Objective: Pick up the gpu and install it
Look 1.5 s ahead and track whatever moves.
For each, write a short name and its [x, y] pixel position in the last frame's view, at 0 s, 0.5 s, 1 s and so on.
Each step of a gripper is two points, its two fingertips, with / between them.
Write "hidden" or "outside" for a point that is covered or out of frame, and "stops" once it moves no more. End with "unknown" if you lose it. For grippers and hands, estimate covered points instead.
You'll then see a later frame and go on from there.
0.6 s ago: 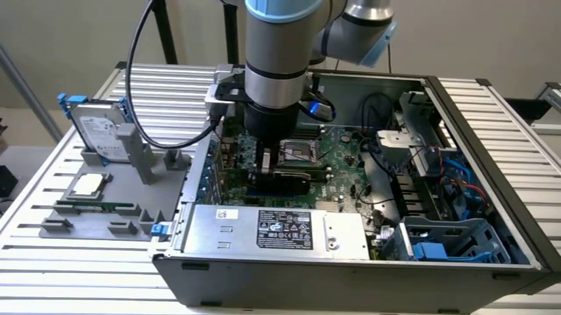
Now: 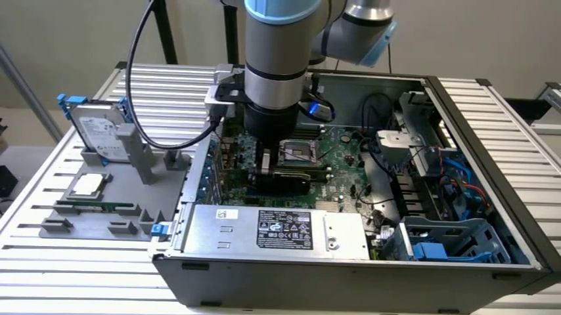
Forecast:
gripper: [265, 183]/[265, 183] [264, 184]/[264, 184] [266, 161]/[263, 199] [267, 157]/[263, 195]

